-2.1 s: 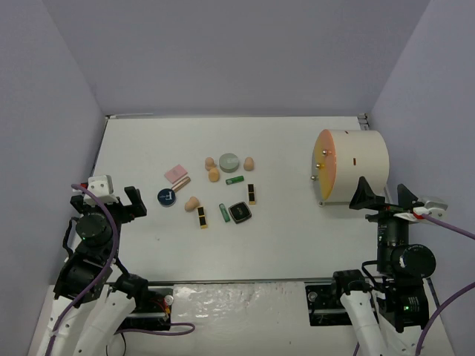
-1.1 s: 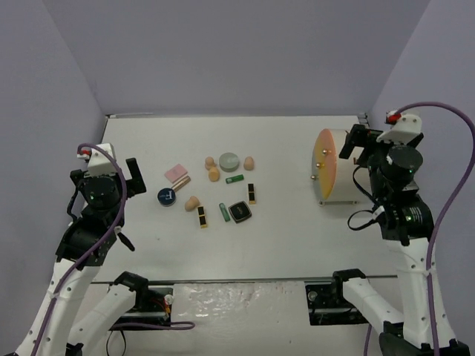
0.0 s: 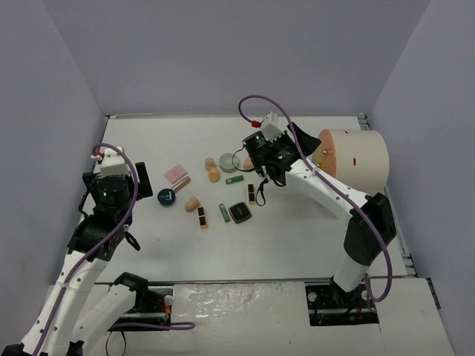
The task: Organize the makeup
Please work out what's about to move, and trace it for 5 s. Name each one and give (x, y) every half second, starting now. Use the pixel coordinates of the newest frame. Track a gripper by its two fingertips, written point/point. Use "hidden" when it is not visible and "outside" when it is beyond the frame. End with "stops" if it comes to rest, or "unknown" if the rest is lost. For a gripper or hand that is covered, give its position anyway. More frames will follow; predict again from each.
orange drawer: (327, 155) (327, 155) (327, 155) (327, 155) (327, 155) (325, 155) (319, 157) stops
robot's right gripper: (306, 149)/(320, 140) (314, 151)/(323, 143) (318, 153)/(325, 146) (320, 154)/(326, 148) (323, 153)/(327, 149) (319, 152)/(322, 150) (305, 154)/(308, 151) (299, 153)/(302, 150) (290, 157)/(297, 150) (246, 149)/(270, 138) (250, 149)/(268, 146)

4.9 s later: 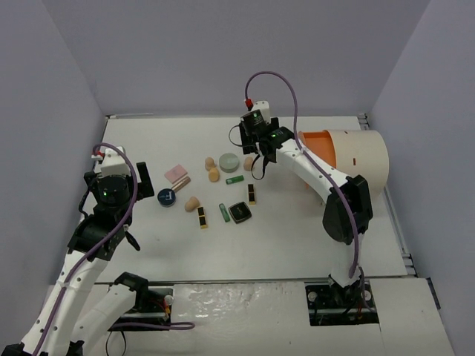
beige egg-shaped makeup sponge: (249, 164) (249, 164) hidden hidden hidden (298, 118) hidden hidden hidden (310, 152) hidden
robot's right gripper: (251, 147)/(270, 144) (245, 161)/(260, 160) (245, 162)/(256, 161) (249, 164)/(251, 163) (257, 129)/(259, 129) (313, 127)/(315, 127) (316, 137)/(319, 137) (312, 144)/(320, 143) (311, 142)/(322, 142) (295, 122)/(308, 121) (211, 169)/(222, 163)

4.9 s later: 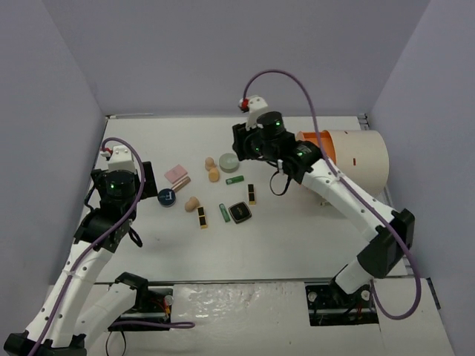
beige gourd-shaped makeup sponge: (192, 204) (192, 204) (192, 204) (211, 163) (291, 131) hidden hidden hidden hidden hidden hidden
robot's right gripper: (235, 146)/(247, 141) (195, 191)/(205, 185) (191, 201)/(197, 197) (198, 182)/(200, 181) (306, 115)/(309, 115) (330, 137)/(332, 138) (320, 140)/(323, 141) (318, 140)/(324, 143) (317, 138)/(328, 142) (297, 122)/(312, 124) (230, 147)/(247, 143)

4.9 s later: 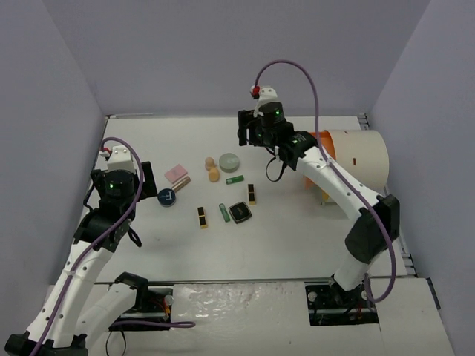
orange-tan makeup sponge: (214, 174) (214, 174) hidden hidden (293, 120) hidden hidden hidden hidden hidden hidden
robot's right gripper: (240, 133)/(259, 130) (209, 170)/(225, 165) (211, 173)/(219, 172) (215, 170)/(217, 169) (277, 118)/(281, 117) (324, 137)/(328, 137) (315, 143)/(322, 143) (313, 141)/(325, 141) (311, 135)/(327, 135) (270, 123)/(293, 118) (211, 152)/(233, 143)

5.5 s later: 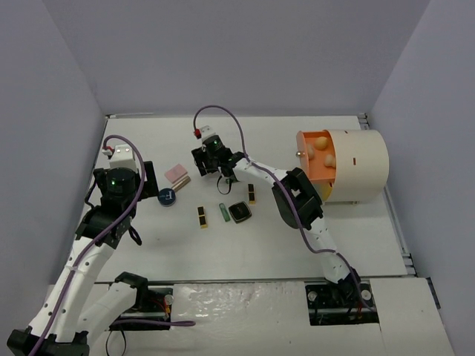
orange drawer: (316, 157) (316, 157) (316, 157) (316, 157) (316, 157) (316, 157) (316, 157) (317, 157) (321, 156) (325, 155) (327, 155)
robot's right gripper: (201, 168)/(214, 161) (207, 161)/(209, 160) (261, 117)/(264, 116) (317, 151)/(320, 151) (318, 159)/(327, 160) (313, 159)/(330, 160) (279, 132)/(299, 129) (275, 142)/(294, 141) (292, 143)/(311, 143) (303, 143)/(321, 144) (307, 143)/(327, 145)

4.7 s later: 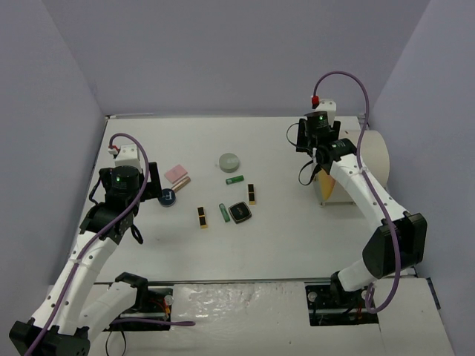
yellow drawer: (324, 168) (324, 168) (324, 168) (324, 168) (324, 168) (324, 168) (324, 168) (324, 168) (316, 166) (311, 165) (310, 165)
robot's right gripper: (306, 143)/(326, 145) (304, 144)/(324, 144) (291, 151)/(308, 146) (301, 163)/(313, 156) (309, 167)/(318, 161) (313, 168)/(320, 162) (315, 170)/(321, 164) (318, 168)/(321, 165) (303, 167)/(306, 164) (292, 168)/(295, 165) (289, 168)/(292, 165)

